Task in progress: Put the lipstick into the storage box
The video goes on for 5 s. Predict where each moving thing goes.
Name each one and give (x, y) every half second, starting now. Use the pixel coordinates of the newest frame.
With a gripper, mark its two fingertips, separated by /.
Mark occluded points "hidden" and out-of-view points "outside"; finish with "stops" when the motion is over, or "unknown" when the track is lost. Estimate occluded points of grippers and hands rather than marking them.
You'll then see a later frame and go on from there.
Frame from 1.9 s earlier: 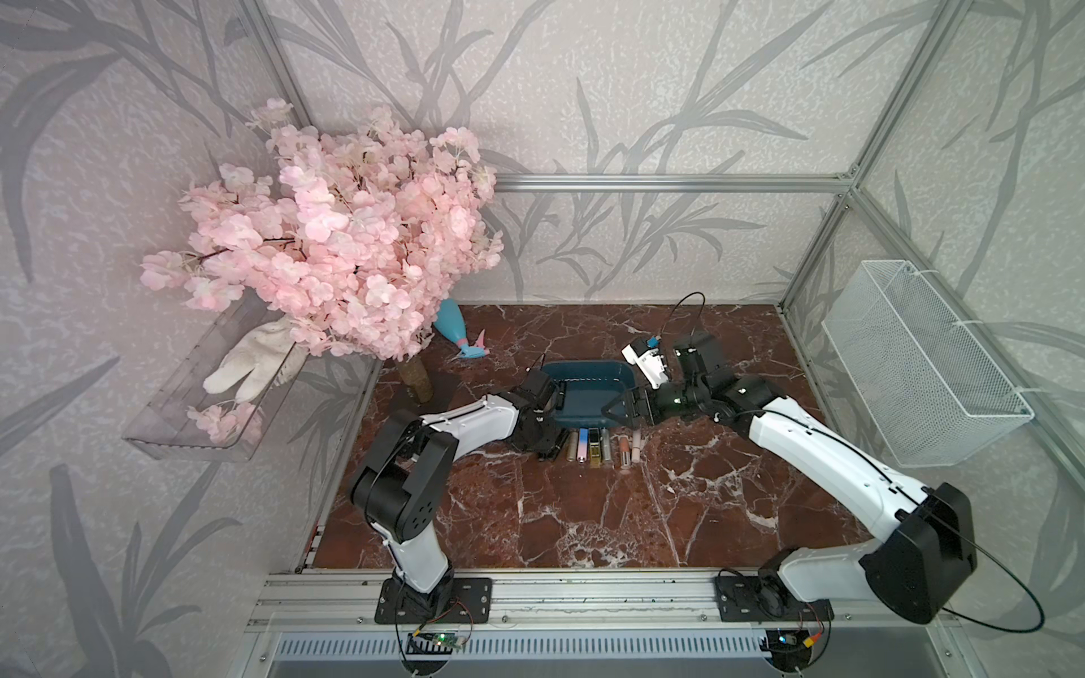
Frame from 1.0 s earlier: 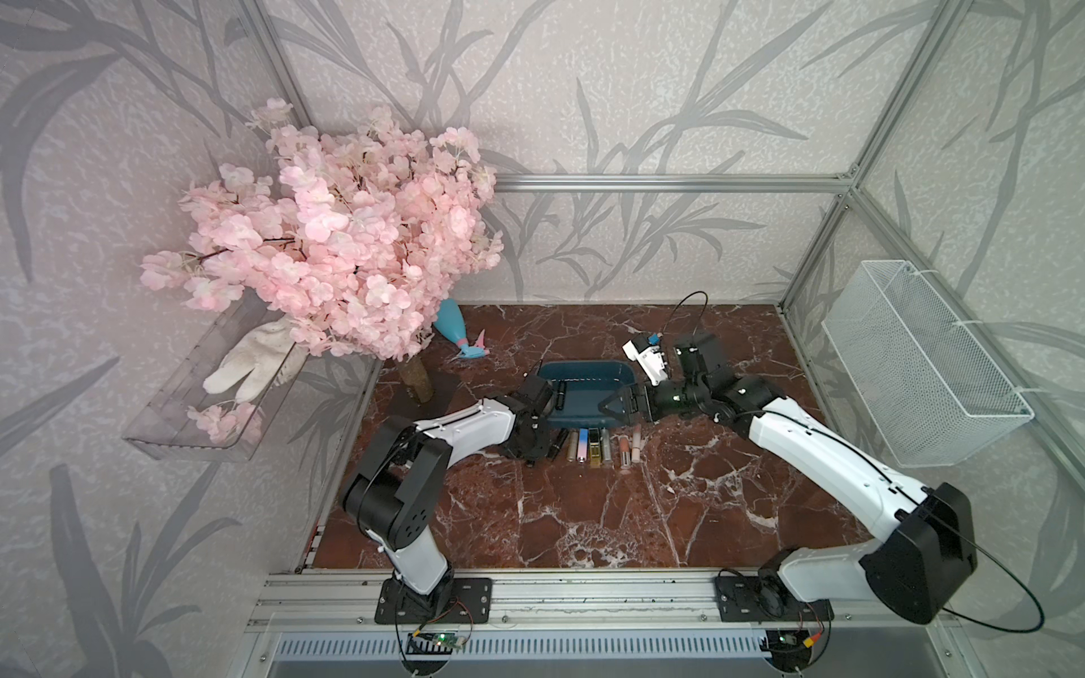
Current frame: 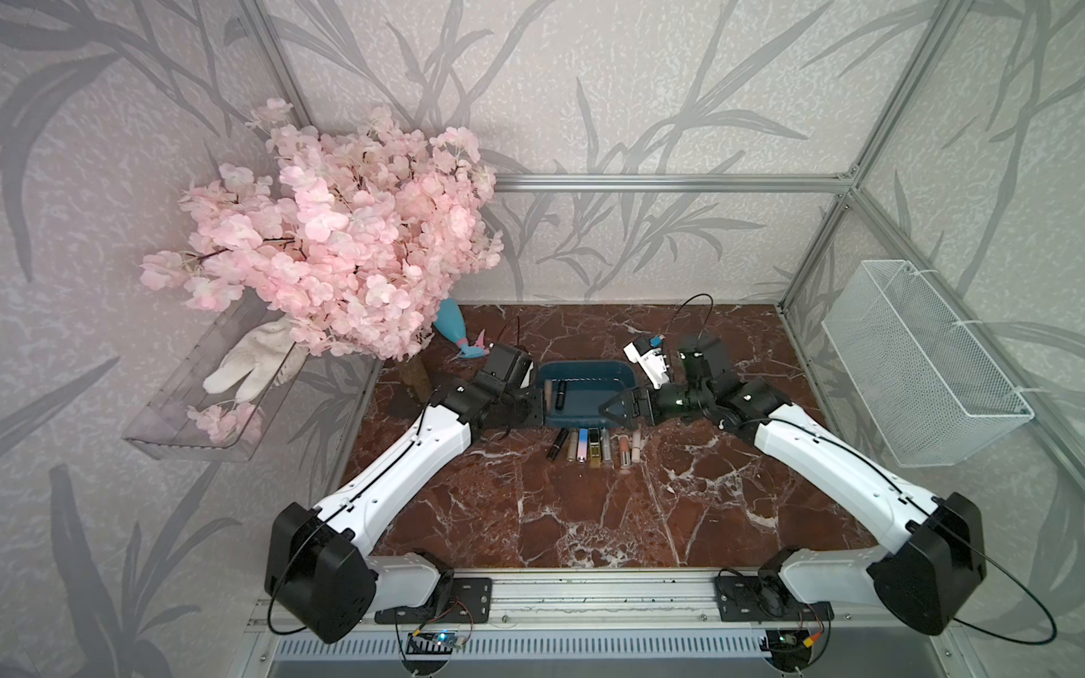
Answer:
robot's left gripper: (538, 413)/(546, 412) (566, 379)/(573, 378) (576, 384)/(583, 384) (577, 390)/(584, 390) (576, 397)/(583, 397) (572, 401)/(578, 401) (567, 397)/(574, 397) (565, 399)/(572, 399) (560, 399)/(575, 400) (563, 385)/(579, 386) (565, 367)/(583, 367)

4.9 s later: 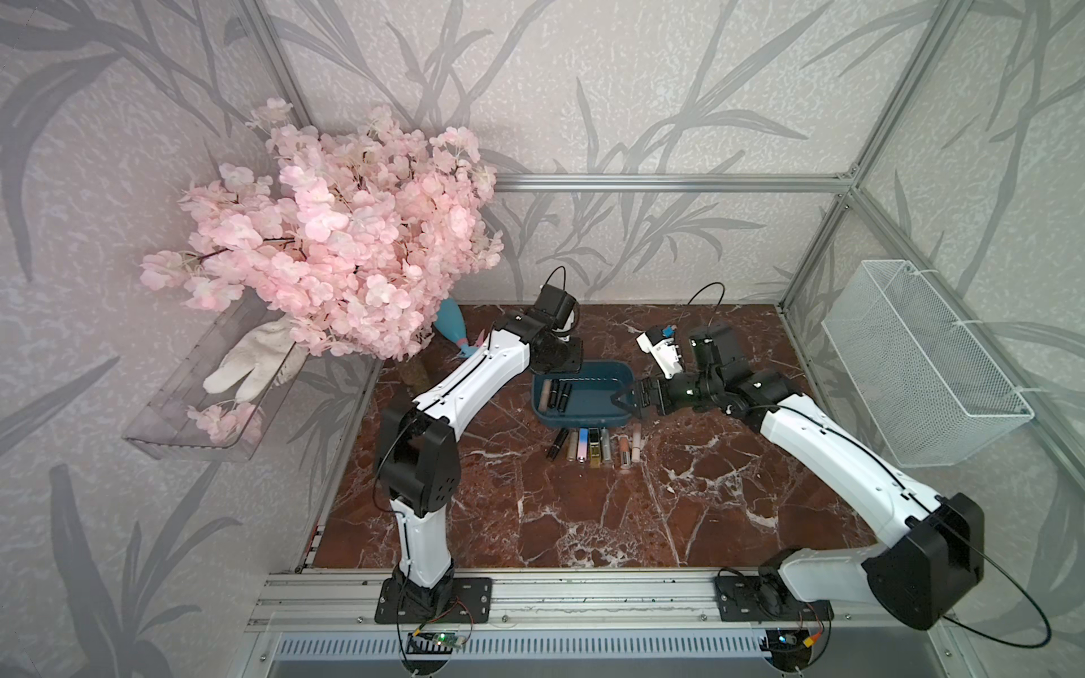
robot's left gripper: (566, 364)/(583, 364) (559, 383)/(576, 384) (547, 423)/(564, 425) (542, 449)/(560, 451) (540, 458)/(561, 461) (528, 458)/(551, 462) (538, 448)/(556, 452) (546, 447)/(560, 451) stops
robot's right gripper: (613, 399)/(638, 389) (602, 401)/(626, 394) (594, 410)/(618, 401) (596, 434)/(620, 421) (599, 446)/(623, 432) (597, 447)/(622, 434) (595, 443)/(620, 429) stops

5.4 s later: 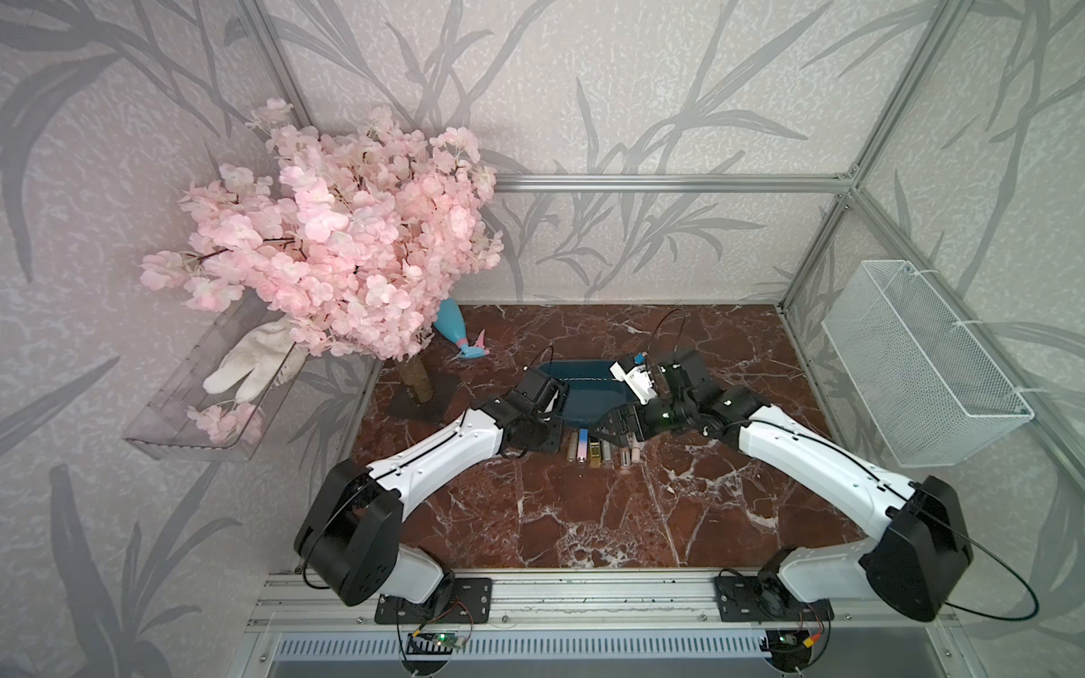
robot's left gripper: (552, 439)/(559, 440) (556, 429)/(564, 430) (565, 417)/(572, 417) (583, 399)/(589, 398) (589, 395)/(595, 394) (580, 394)/(586, 392) (571, 391)/(578, 390) (570, 399)/(576, 399) (566, 399)/(576, 399) (566, 400)/(576, 400) (571, 378)/(582, 378)
robot's right gripper: (592, 430)/(617, 420) (584, 414)/(608, 411) (581, 399)/(604, 403) (601, 378)/(621, 386) stops

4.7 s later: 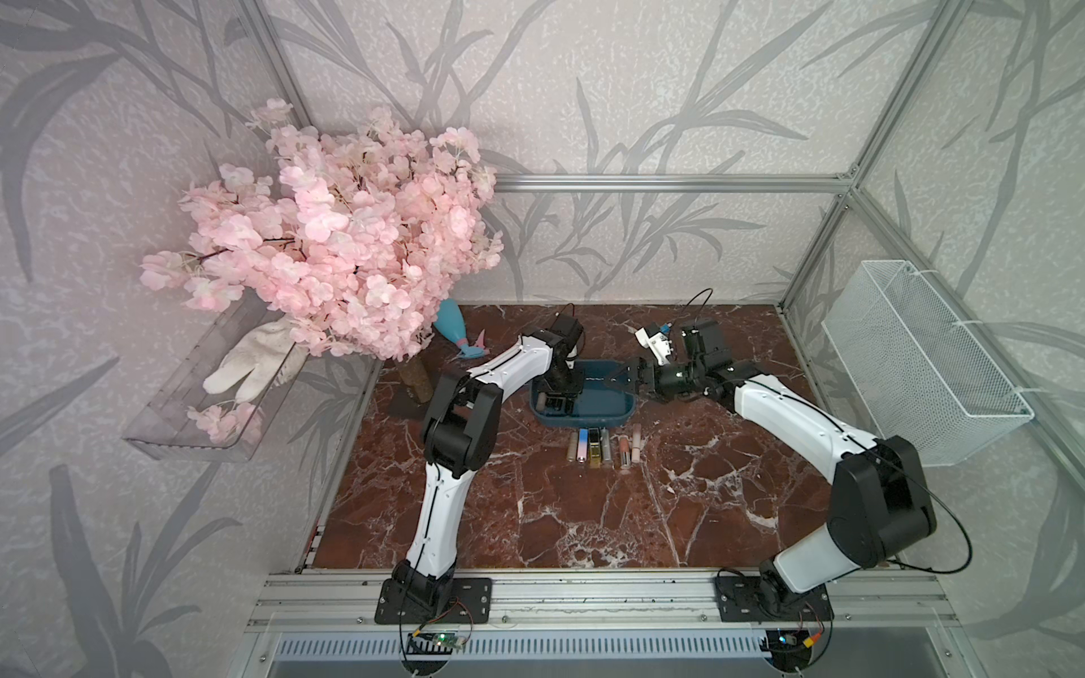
robot's left gripper: (568, 395)/(578, 396) (573, 371)/(585, 370) (555, 418)/(570, 419) (554, 439)/(569, 441) (564, 448)/(577, 450) (566, 442)/(578, 444) (569, 445)/(581, 447) (567, 447)/(578, 450) (568, 448)/(576, 450) (564, 448)/(571, 450) (559, 449)/(567, 451)
robot's right gripper: (606, 381)/(626, 389) (611, 384)/(630, 391) (608, 403)/(629, 408) (599, 413)/(622, 415) (603, 416)/(626, 416) (613, 411)/(636, 411) (620, 407)/(642, 409) (621, 407)/(642, 409) (621, 408)/(642, 409) (620, 410)/(641, 412) (618, 415)/(638, 419)

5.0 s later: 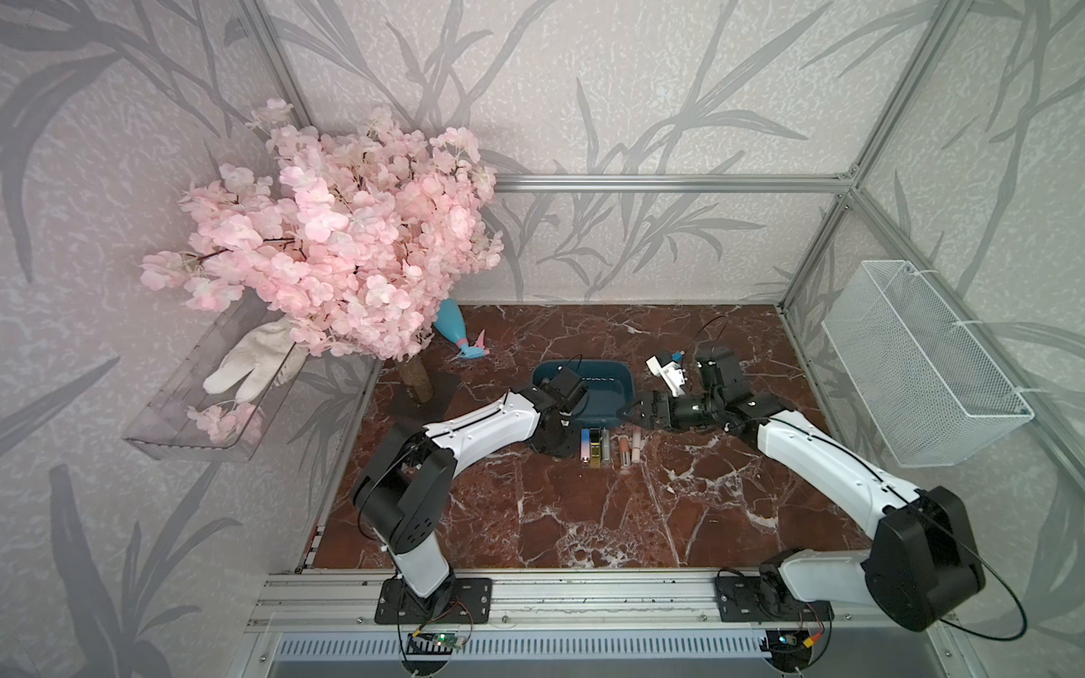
robot's left gripper: (559, 449)/(567, 451) (555, 444)/(563, 445) (569, 405)/(577, 406) (577, 391)/(585, 391) (584, 386)/(591, 386) (587, 390)/(594, 390) (584, 395)/(591, 395) (579, 397)/(586, 398) (576, 396)/(583, 398) stops
robot's right gripper: (618, 415)/(638, 419) (603, 423)/(623, 425) (602, 416)/(624, 418) (601, 405)/(622, 403) (608, 408)/(632, 397) (617, 425)/(639, 400) (620, 433)/(639, 401) stops

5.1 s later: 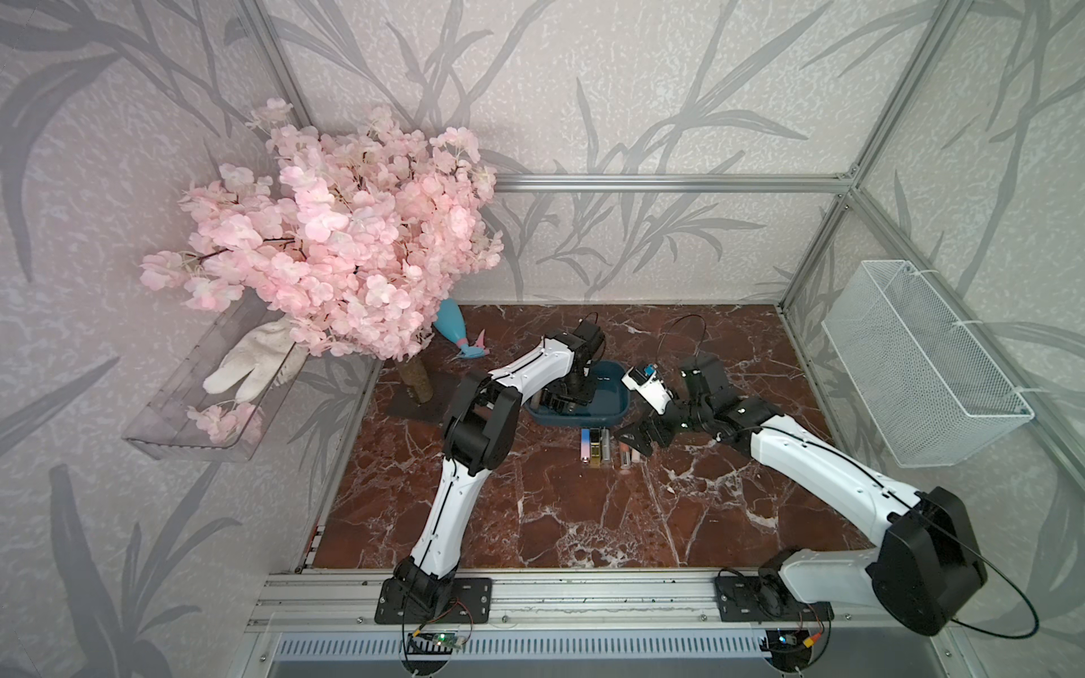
robot's left gripper: (570, 399)/(582, 402) (570, 397)/(583, 400) (573, 383)/(588, 385) (573, 373)/(589, 374) (558, 401)/(580, 402) (538, 422)/(566, 421) (544, 421)/(571, 423) (546, 420)/(573, 423) (544, 422)/(571, 426) (543, 423)/(570, 427) (534, 416)/(563, 421)
robot's right gripper: (615, 435)/(634, 405) (615, 435)/(634, 406) (615, 432)/(636, 403) (617, 426)/(640, 401) (620, 423)/(651, 417) (634, 436)/(662, 440) (641, 444)/(660, 446) (636, 442)/(654, 444) stops

